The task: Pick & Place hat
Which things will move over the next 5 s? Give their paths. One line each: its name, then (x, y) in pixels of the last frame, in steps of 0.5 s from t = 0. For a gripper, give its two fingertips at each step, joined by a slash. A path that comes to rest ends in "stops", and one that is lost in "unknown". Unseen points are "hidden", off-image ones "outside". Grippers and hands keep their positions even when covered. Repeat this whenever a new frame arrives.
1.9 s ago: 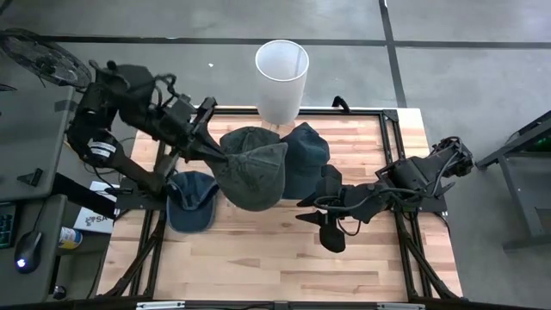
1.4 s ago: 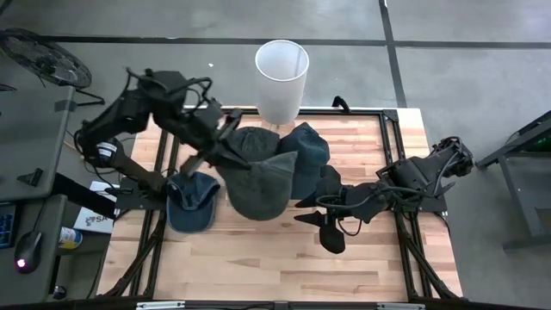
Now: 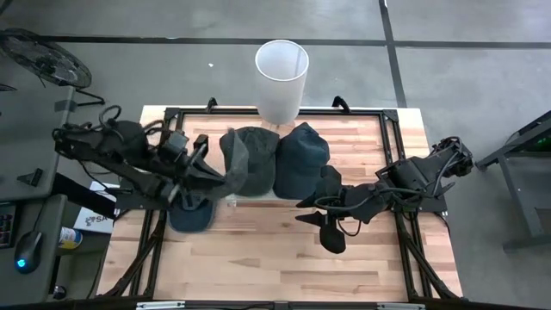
green baseball cap: (224, 172) (248, 204) (237, 178) (239, 187) (242, 170) (244, 168) (247, 175) (249, 170) (251, 165) (252, 161) (253, 160)
robot's left gripper: (226, 181)/(226, 181) (219, 181)/(219, 181) (222, 175)/(222, 175) (227, 166)/(227, 166) (226, 160)/(226, 160) (232, 155)/(232, 155) (237, 149)/(237, 149) (241, 144)/(241, 144) (244, 139)/(244, 139) (248, 132)/(248, 132) (250, 124)/(249, 125)
robot's right gripper: (297, 218)/(298, 207) (296, 215)/(297, 204) (295, 210)/(296, 199) (295, 209)/(296, 199) (294, 207)/(296, 197) (294, 204)/(296, 194) stops

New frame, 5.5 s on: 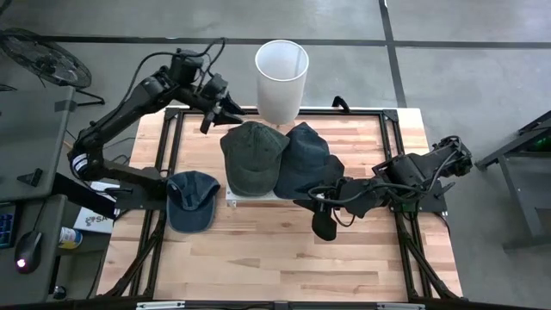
blue baseball cap: (192, 201) (192, 201) (192, 201) (192, 201) (192, 201) (192, 201) (192, 201) (192, 201) (193, 203) (194, 205) (197, 225)
robot's left gripper: (245, 115)/(242, 122) (203, 130)/(204, 138) (185, 152)/(189, 157) (187, 183)/(194, 186) (178, 203)/(187, 205) (164, 210)/(174, 211) (164, 210)/(174, 211) (164, 209)/(174, 210) (166, 214)/(176, 215) (170, 217)/(174, 217) (172, 229)/(173, 229)
robot's right gripper: (295, 201)/(297, 192) (297, 202)/(299, 192) (297, 192)/(299, 183) (301, 188)/(304, 179) (308, 187)/(311, 178) (309, 191)/(312, 182) stops

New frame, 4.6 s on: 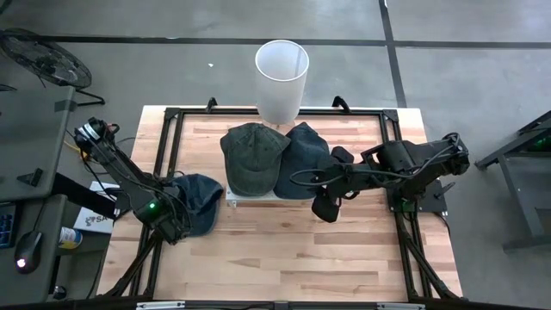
blue baseball cap: (195, 205) (198, 230) (211, 250) (218, 278) (221, 289) (223, 292) (226, 293) (229, 294) stops
robot's left gripper: (171, 217)/(173, 218) (172, 235)/(173, 235) (183, 245)/(183, 246) (189, 268)/(189, 268) (190, 280)/(190, 281) (186, 293)/(186, 293) (187, 294)/(186, 295) (198, 290)/(197, 291) stops
robot's right gripper: (308, 190)/(311, 182) (309, 195)/(312, 187) (311, 203)/(313, 193) (310, 218)/(309, 208) (313, 237)/(310, 225) (302, 249)/(299, 238) (280, 268)/(276, 258) (284, 296)/(278, 286) (283, 295)/(276, 286) (276, 296)/(268, 285) (273, 306)/(262, 290)

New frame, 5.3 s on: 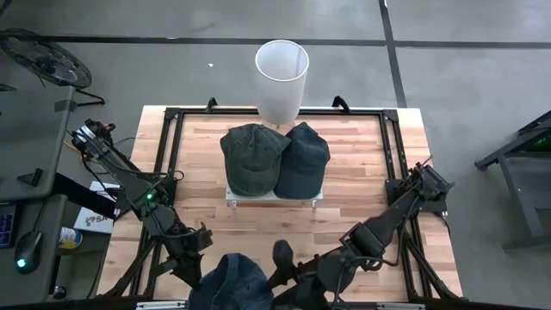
blue baseball cap: (231, 290) (231, 290) (237, 294) (261, 289) (281, 269) (306, 239) (312, 209) (309, 179) (307, 170) (304, 168) (304, 165)
robot's left gripper: (199, 290)/(199, 291) (199, 290)/(199, 291) (204, 287)/(202, 289) (211, 282)/(206, 287) (221, 273)/(217, 277) (225, 267)/(222, 272) (227, 265)/(223, 270) (233, 256)/(230, 261) (238, 245)/(236, 249) (239, 239)/(238, 244) (239, 238)/(238, 243)
robot's right gripper: (271, 304)/(263, 292) (269, 298)/(266, 293) (270, 299)/(269, 298) (274, 291)/(274, 290) (295, 265)/(295, 263) (313, 228)/(313, 226) (326, 197)/(326, 196) (333, 167)/(333, 166) (329, 153)/(329, 152) (320, 148)/(321, 147) (312, 140)/(313, 139)

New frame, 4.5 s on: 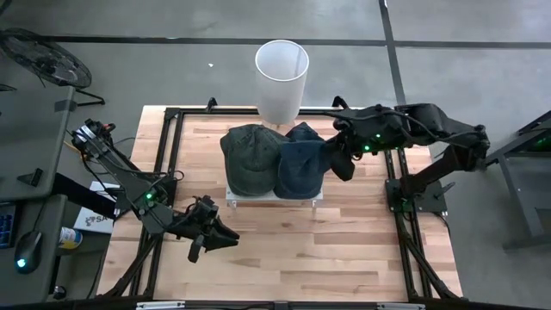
robot's left gripper: (239, 239)/(238, 244) (239, 238)/(238, 243) (239, 237)/(237, 242) (240, 235)/(238, 241) (240, 234)/(238, 240) (240, 234)/(238, 240) (239, 235)/(237, 241) (239, 235)/(237, 241) (233, 216)/(231, 223) (220, 182)/(221, 190) (218, 187)/(219, 193)
robot's right gripper: (320, 148)/(321, 147) (312, 140)/(313, 139) (305, 136)/(306, 136) (297, 135)/(298, 134) (289, 139)/(290, 138) (288, 142)/(290, 139) (287, 142)/(292, 133) (283, 136)/(288, 126) (285, 136)/(288, 125) (310, 168)/(311, 158) (321, 194)/(321, 193)

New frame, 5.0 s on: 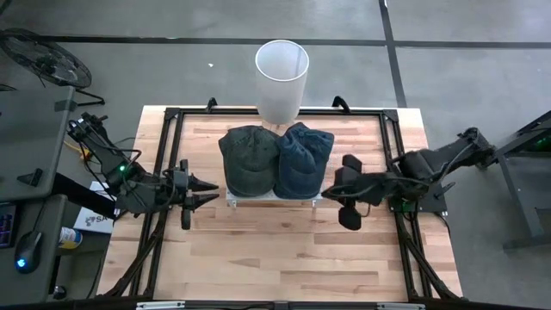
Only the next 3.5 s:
robot's left gripper: (218, 187)/(219, 193) (208, 181)/(208, 188) (211, 191)/(209, 197) (220, 178)/(219, 183) (220, 169)/(220, 170) (220, 174)/(220, 174) stops
robot's right gripper: (321, 194)/(321, 193) (327, 194)/(327, 194) (325, 192)/(325, 192) (322, 183)/(322, 183) (329, 183)/(329, 183) (332, 187)/(332, 187) stops

